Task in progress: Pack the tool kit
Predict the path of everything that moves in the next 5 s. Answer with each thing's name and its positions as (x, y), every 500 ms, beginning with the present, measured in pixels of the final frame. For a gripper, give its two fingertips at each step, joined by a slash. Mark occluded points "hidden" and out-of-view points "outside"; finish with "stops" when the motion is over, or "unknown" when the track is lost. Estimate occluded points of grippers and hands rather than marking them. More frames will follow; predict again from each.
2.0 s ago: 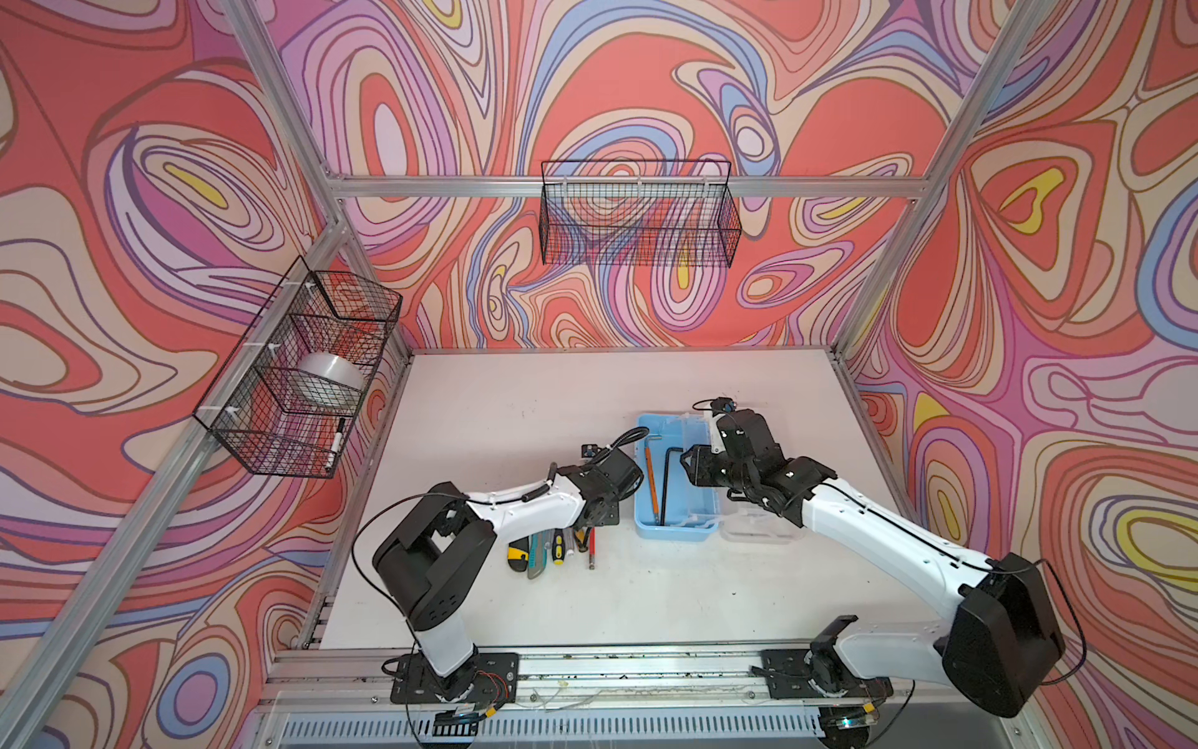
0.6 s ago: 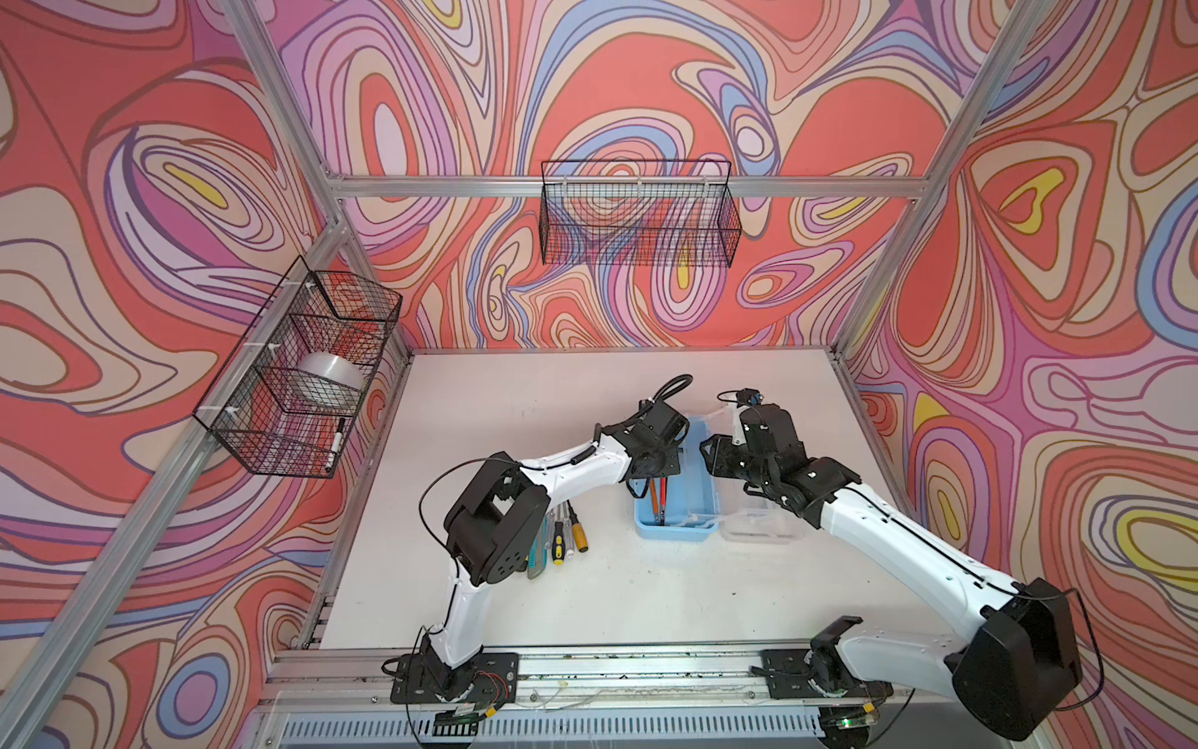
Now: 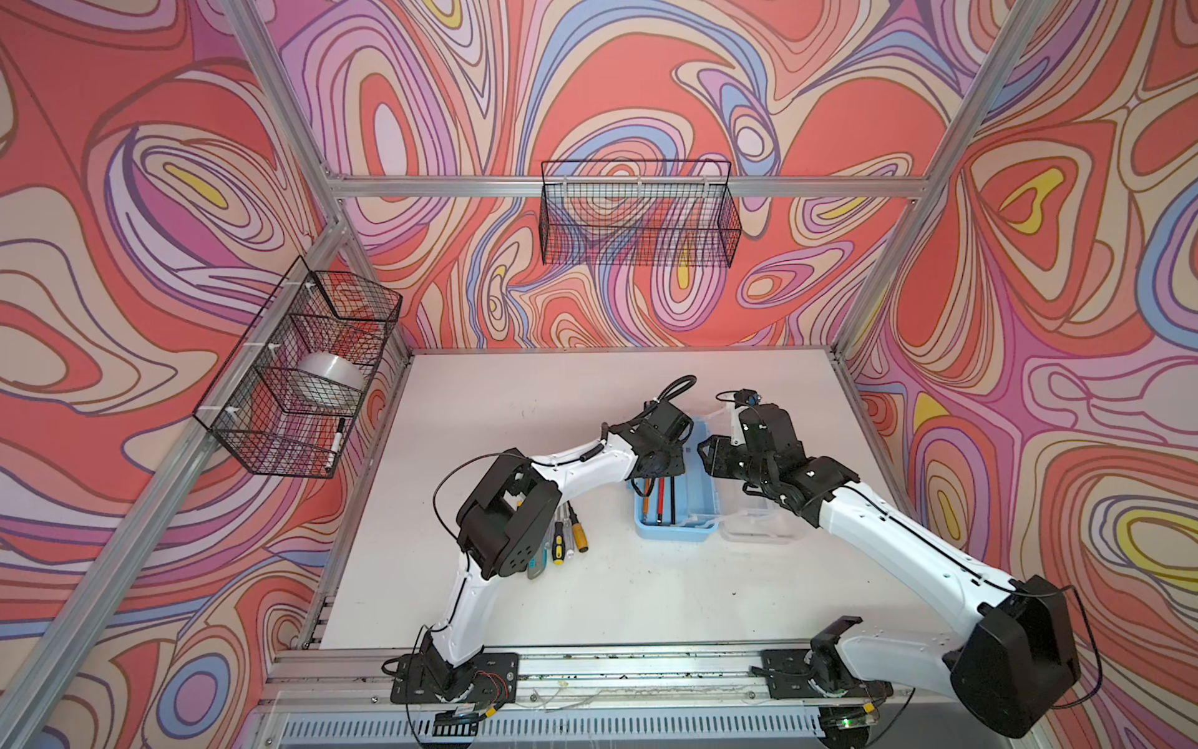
robot's left gripper: (660, 464)/(677, 462) (625, 430)/(653, 430) (524, 488)/(559, 488) (497, 530)/(527, 527) (503, 533)/(529, 529) (509, 536)/(532, 532) (508, 535)/(529, 530) (508, 535)/(529, 531) (512, 531)/(529, 527) stops
robot's right gripper: (700, 447)/(717, 449) (694, 438)/(717, 440) (665, 475)/(689, 471) (663, 487)/(686, 484) stops

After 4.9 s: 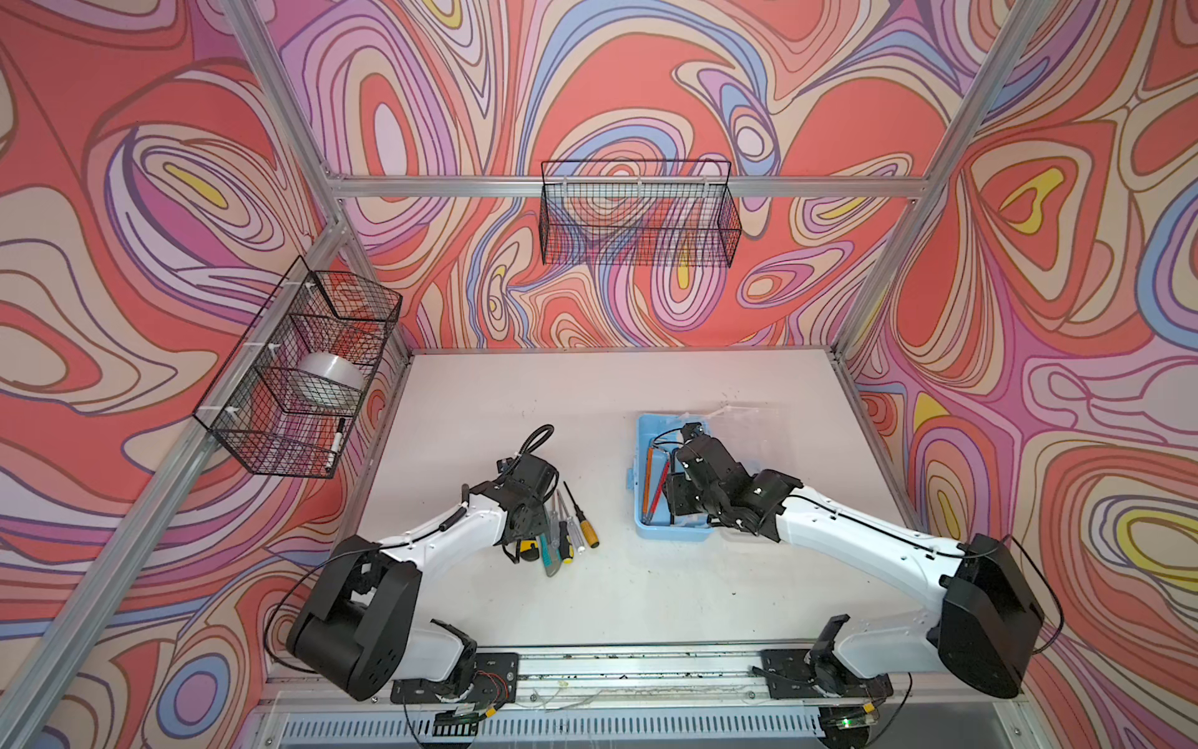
yellow and black utility knife: (528, 532) (548, 509) (648, 478) (699, 471) (708, 476) (714, 479) (715, 479) hidden hidden hidden hidden
robot's left gripper: (512, 526)/(528, 522) (538, 497)/(555, 493) (644, 459)/(661, 458) (696, 460)/(713, 460) (705, 465)/(722, 465) (705, 464)/(728, 464) (624, 445)/(656, 445) (525, 520)/(556, 514) (517, 529)/(545, 521) (526, 531)/(552, 524) (529, 535)/(553, 529)
robot's right gripper: (664, 487)/(687, 484) (675, 475)/(698, 473) (725, 457)/(751, 458) (743, 457)/(769, 459) (742, 457)/(769, 459) (738, 457)/(765, 459) (700, 459)/(726, 458) (675, 468)/(695, 467) stops

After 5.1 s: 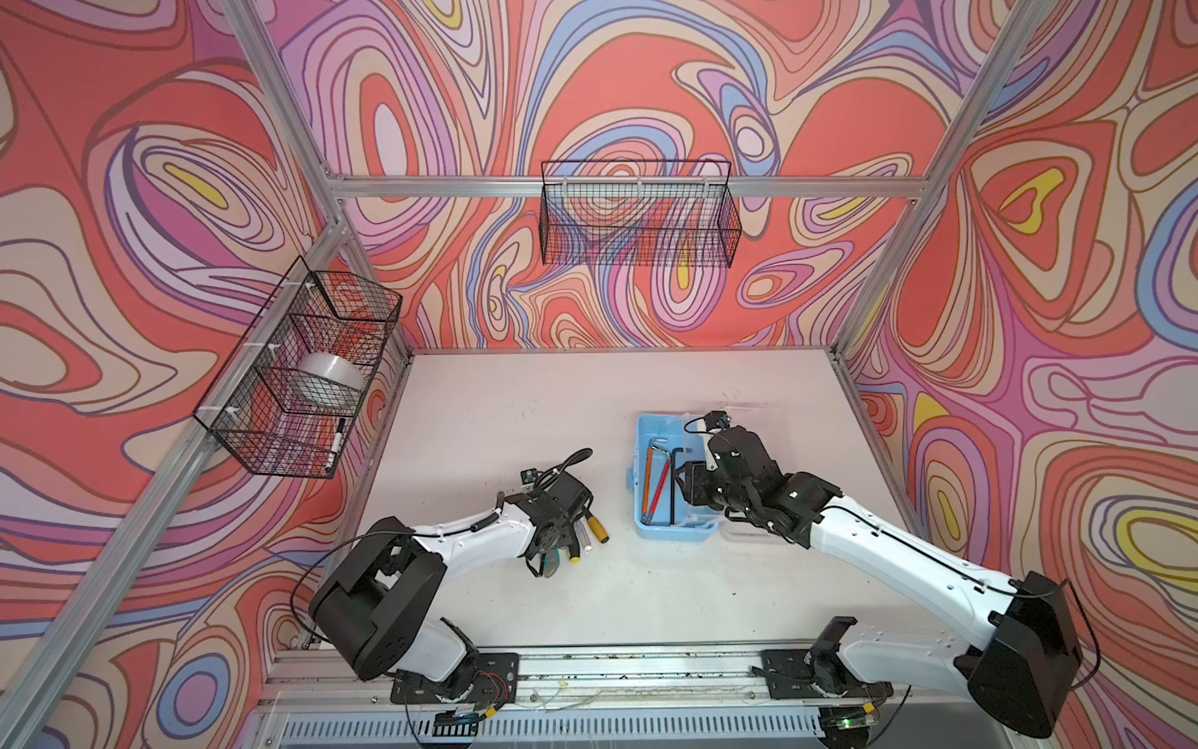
teal utility knife: (550, 543) (552, 543) (565, 532) (597, 506) (637, 481) (692, 464) stops
robot's left gripper: (530, 536)/(552, 530) (536, 532)/(551, 528) (536, 533)/(548, 530) (538, 509)/(550, 506) (639, 454)/(652, 453) (697, 449)/(709, 449) (701, 451)/(718, 451) (689, 451)/(717, 451) (618, 445)/(669, 449) (534, 494)/(585, 490) (507, 515)/(554, 501)
robot's right gripper: (676, 473)/(696, 472) (676, 473)/(697, 471) (677, 473)/(697, 472) (680, 469)/(701, 468) (715, 451)/(737, 452) (742, 454)/(765, 457) (742, 455)/(765, 457) (736, 458)/(760, 460) (705, 463)/(726, 463) (630, 489)/(649, 483) (594, 511)/(609, 504)

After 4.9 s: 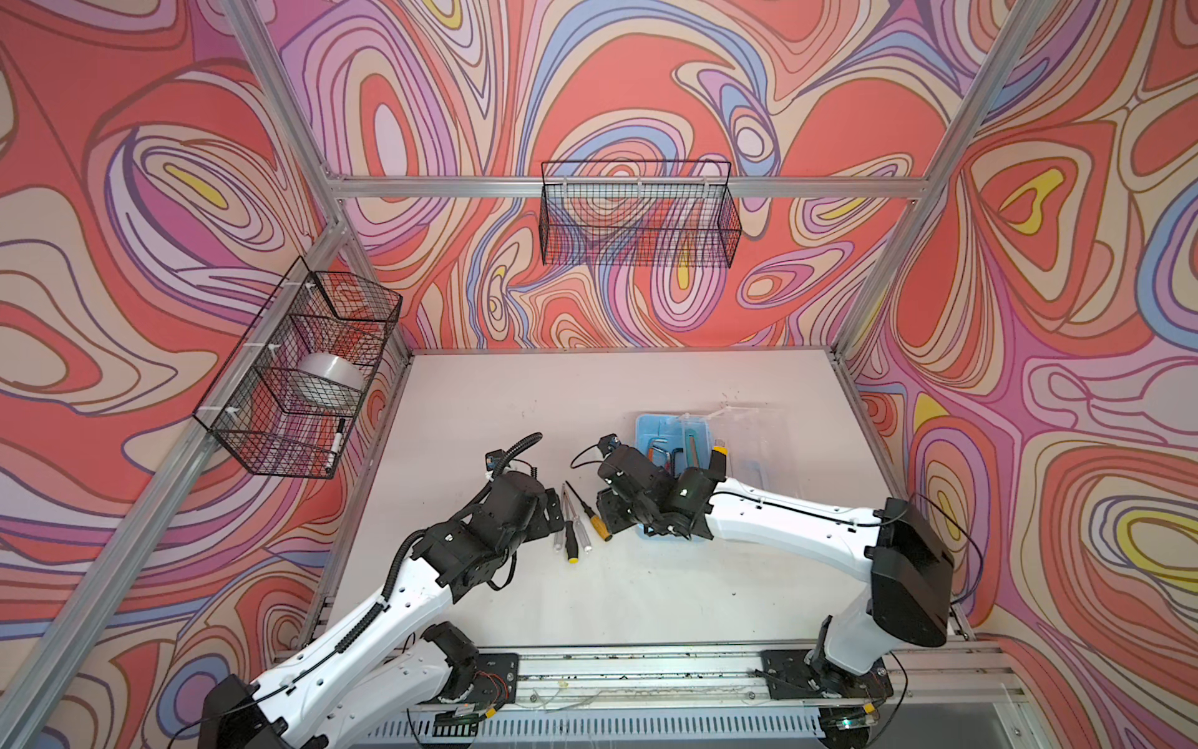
orange-handled screwdriver: (588, 511) (588, 511) (588, 511) (588, 511) (588, 511) (590, 507) (641, 462) hidden hidden hidden hidden
robot's left gripper: (507, 512)/(555, 499) (518, 521)/(560, 504) (513, 523)/(555, 506) (512, 526)/(553, 509) (510, 533)/(551, 515) (507, 532)/(548, 514) (503, 491)/(546, 474) (520, 487)/(561, 473) (528, 486)/(568, 473) stops
robot's right gripper: (599, 505)/(614, 498) (586, 519)/(602, 510) (589, 520)/(604, 512) (592, 525)/(606, 518) (594, 525)/(605, 519) (596, 523)/(603, 519) (603, 492)/(611, 489) (733, 444)/(742, 444) (745, 470)/(754, 470) (737, 476)/(756, 476) (737, 428)/(756, 429)

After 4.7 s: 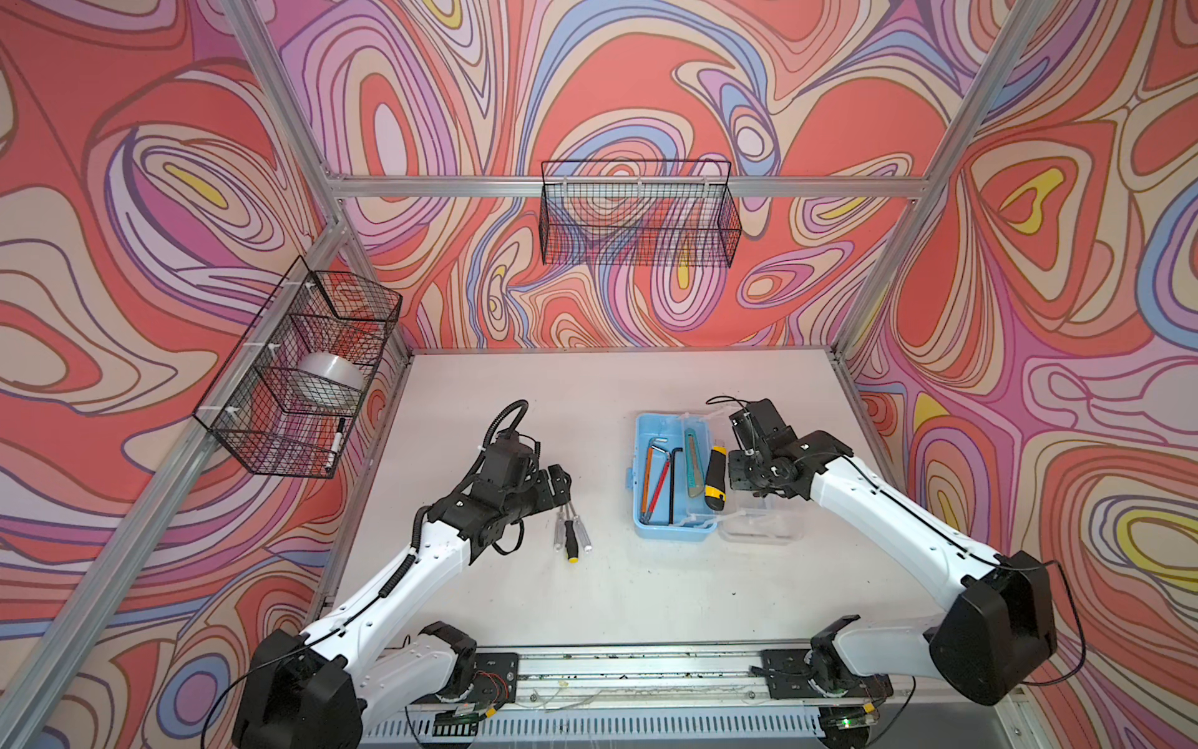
robot's left gripper: (528, 492)/(568, 480) (533, 487)/(574, 476) (526, 506)/(566, 495) (516, 532)/(555, 519) (514, 545)/(552, 531) (515, 544)/(552, 529) (516, 541)/(553, 526) (517, 540)/(554, 525) (521, 526)/(557, 512) stops
robot's right gripper: (737, 471)/(758, 471) (690, 424)/(709, 423) (603, 494)/(620, 489) (581, 524)/(597, 518) (579, 529)/(593, 524) (576, 529)/(587, 524) (581, 532)/(590, 528) (586, 530)/(592, 528) (596, 512)/(602, 509) (702, 463)/(708, 462) (750, 480)/(757, 479)

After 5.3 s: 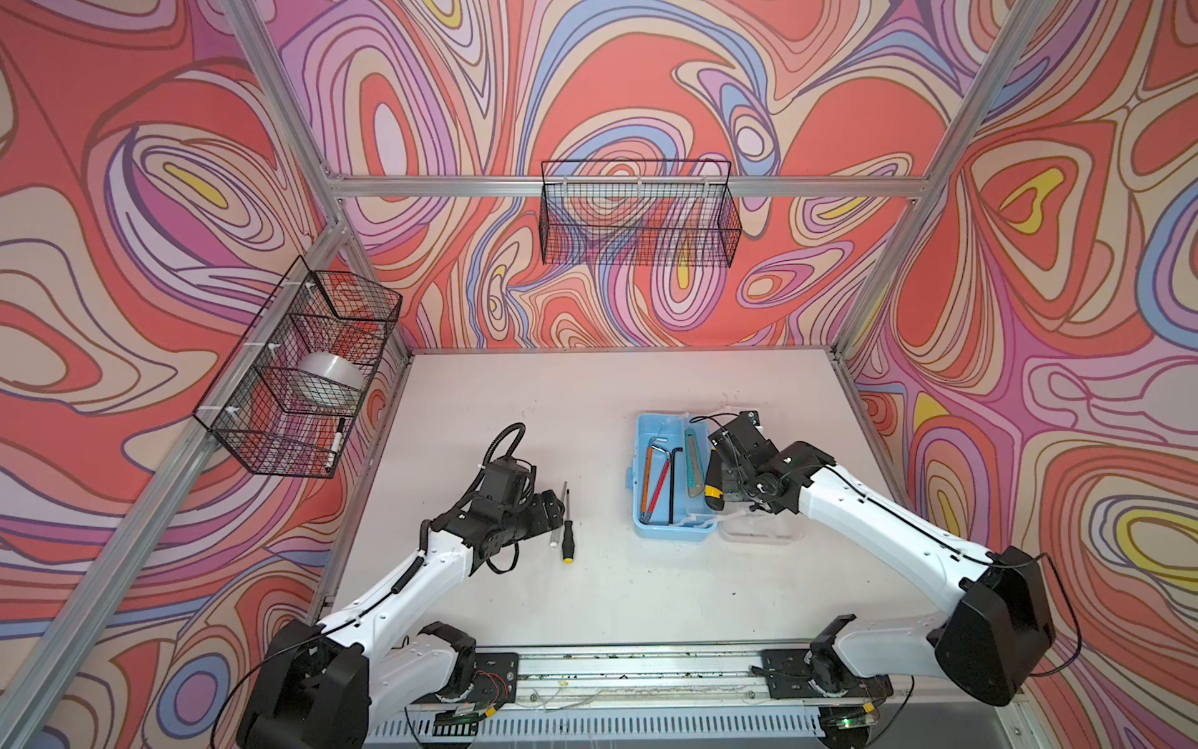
robot's left gripper: (525, 521)/(561, 508) (525, 521)/(562, 508) (526, 521)/(562, 508) (511, 542)/(548, 529) (511, 550)/(547, 536) (509, 553)/(545, 539) (508, 553)/(544, 538) (509, 553)/(544, 538) (510, 552)/(545, 537) (510, 551)/(545, 536) (516, 540)/(550, 525)
robot's right gripper: (745, 479)/(751, 478) (738, 477)/(753, 477) (714, 447)/(731, 446) (595, 500)/(613, 493) (561, 534)/(580, 527) (560, 540)/(577, 534) (559, 543)/(574, 537) (561, 542)/(574, 537) (565, 540)/(575, 537) (585, 533)/(594, 529) (685, 457)/(696, 455)

